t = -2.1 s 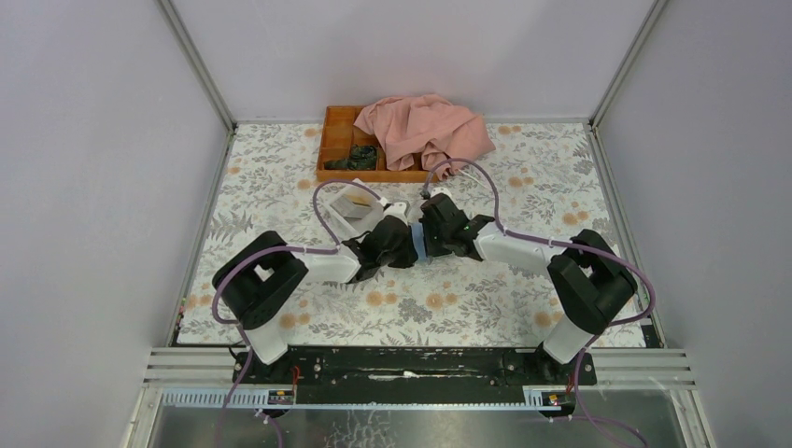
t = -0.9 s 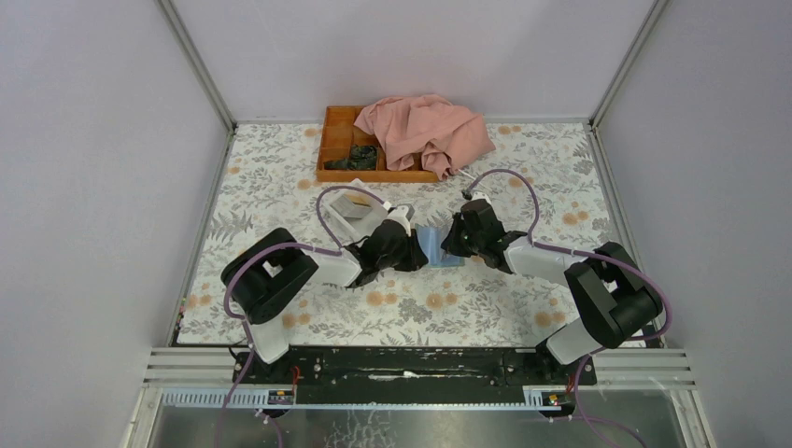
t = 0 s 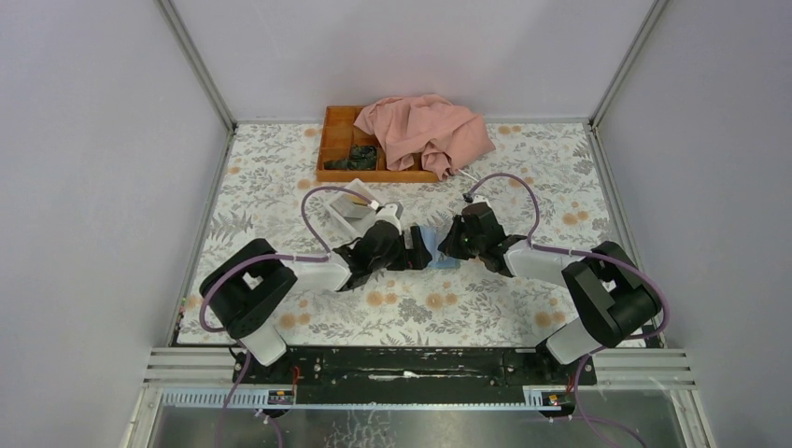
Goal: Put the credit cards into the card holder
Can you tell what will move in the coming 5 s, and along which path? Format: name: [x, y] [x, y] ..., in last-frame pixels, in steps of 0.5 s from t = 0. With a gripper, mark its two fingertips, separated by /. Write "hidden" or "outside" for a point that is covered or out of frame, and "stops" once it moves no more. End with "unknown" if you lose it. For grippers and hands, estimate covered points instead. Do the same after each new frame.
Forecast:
silver credit card: [443, 252] [443, 252] [442, 252] [441, 252] [438, 252] [436, 252] [434, 252] [431, 252] stops
robot's left gripper: [402, 255]/[429, 255] [387, 253]/[415, 250] [379, 251]/[405, 247] [381, 250]/[405, 246] [384, 249]/[398, 247] [386, 249]/[398, 246] [389, 247]/[401, 245] [389, 252]/[392, 251] stops
robot's right gripper: [440, 247]/[440, 247] [441, 249]/[441, 249] [441, 250]/[441, 250] [438, 249]/[438, 249] [434, 247]/[434, 247] [432, 248]/[432, 248] [429, 248]/[429, 248] [428, 249]/[428, 249] [425, 250]/[425, 250] stops

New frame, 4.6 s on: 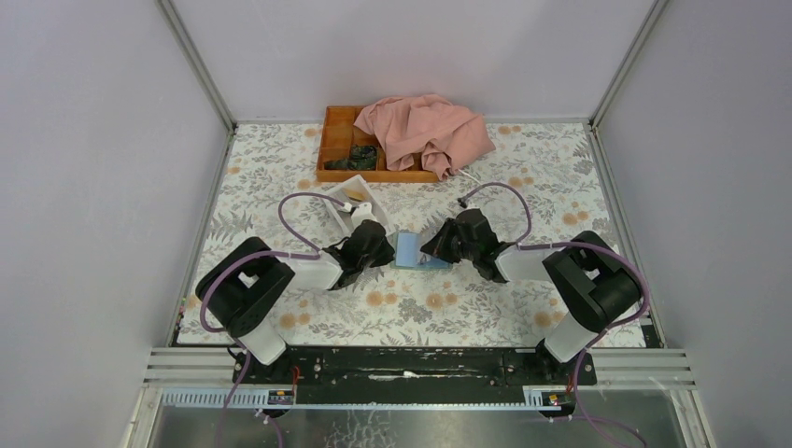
blue card holder: [422, 251] [422, 251] [422, 251] [423, 252] [424, 252] [428, 254] [435, 257] stops
robot's left gripper: [392, 251]/[393, 251] [392, 251]/[393, 251] [392, 251]/[393, 251] [394, 250]/[395, 250] [395, 250]/[395, 250] [397, 249]/[398, 249] [398, 249]/[398, 249] [396, 266]/[399, 265] [401, 263]/[408, 262] [412, 249]/[420, 249] [415, 249]/[419, 248]
robot's right gripper: [422, 249]/[422, 249] [421, 251]/[421, 251] [418, 250]/[418, 250] [422, 254]/[422, 254] [416, 253]/[416, 253] [410, 251]/[424, 257] [419, 255]/[435, 260] stops

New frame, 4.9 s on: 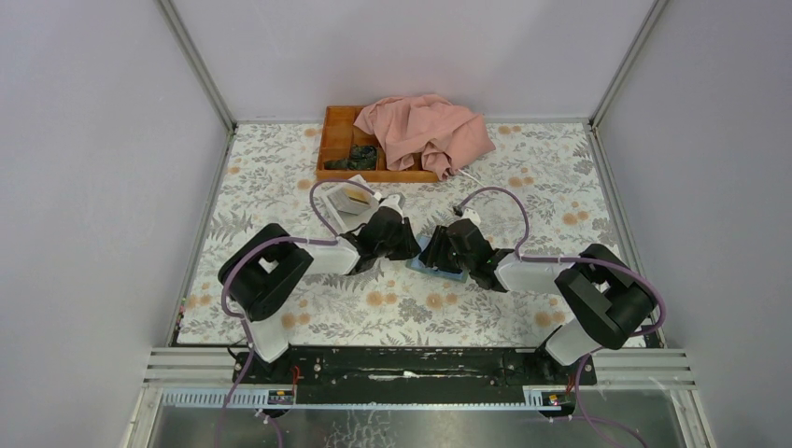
blue card holder: [439, 259] [441, 260] [442, 261] [442, 261] [442, 261] [435, 259] [429, 258] [423, 256] stops
silver credit card: [429, 255] [431, 256] [433, 256] [433, 256] [433, 256] [427, 256] [420, 256] [414, 256] [411, 256] stops
robot's left gripper: [415, 249]/[420, 249] [416, 248]/[420, 247] [416, 248]/[420, 247] [417, 248]/[420, 248] [417, 248]/[420, 248] [416, 248]/[420, 248] [405, 253]/[414, 252] [394, 256]/[408, 254] stops
robot's right gripper: [420, 257]/[435, 260] [426, 260]/[444, 263] [432, 261]/[447, 264] [444, 259]/[449, 260] [448, 263]/[448, 263] [444, 261]/[444, 261] [440, 258]/[440, 258] [434, 254]/[434, 254] [421, 252]/[421, 252] [419, 252]/[419, 252] [421, 248]/[427, 248]

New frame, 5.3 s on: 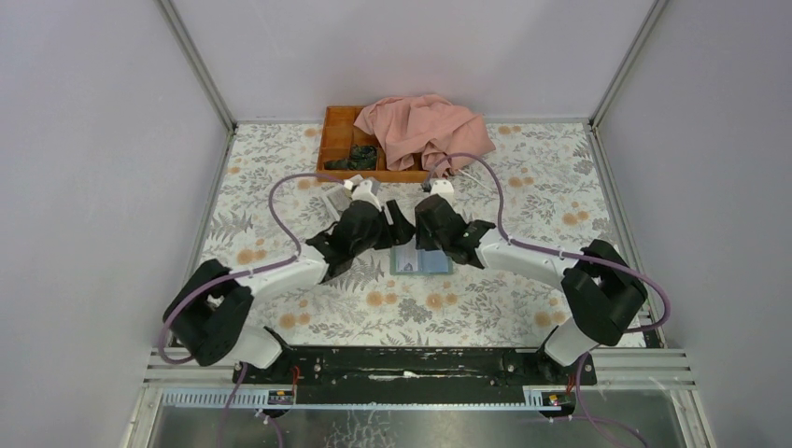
gold credit card: hidden hidden [358, 198] [358, 198] [358, 198] [358, 198] [358, 198] [358, 197] [362, 196] [382, 201] [412, 225]
robot's left gripper: [393, 231]/[414, 227] [352, 205]/[380, 195] [341, 215]/[361, 201] [327, 223]/[347, 205] [323, 229]/[343, 209] [323, 232]/[343, 212] [324, 234]/[344, 214] [325, 235]/[344, 214] [325, 235]/[345, 215] [334, 232]/[354, 215] [365, 236]/[382, 229]
robot's right gripper: [416, 236]/[427, 235] [379, 195]/[400, 187] [340, 181]/[357, 172] [339, 195]/[353, 187] [340, 197]/[352, 191] [342, 196]/[350, 193] [343, 195]/[349, 193] [343, 193]/[347, 191] [357, 186]/[357, 186] [383, 198]/[383, 198] [427, 227]/[427, 227]

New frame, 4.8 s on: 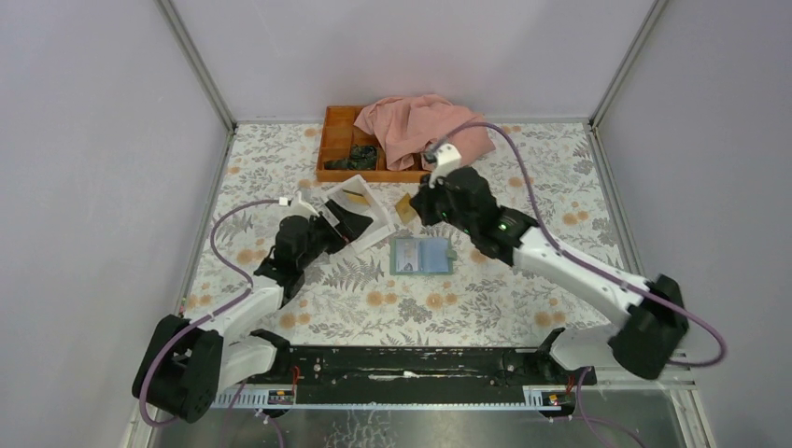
gold credit card: [406, 208] [424, 258] [427, 287] [424, 295] [421, 297] [417, 292] [412, 256] stops
robot's left gripper: [353, 230]/[372, 218] [386, 238]/[397, 240] [417, 262]/[421, 270] [423, 278]/[425, 285] [425, 288]/[425, 289] [419, 280]/[419, 280] [409, 246]/[409, 246] stops
robot's right gripper: [411, 201]/[411, 201] [438, 255]/[438, 255] [436, 278]/[436, 278] [432, 283]/[432, 283] [430, 285]/[430, 285] [429, 277]/[432, 276] [439, 251]/[449, 250] stops

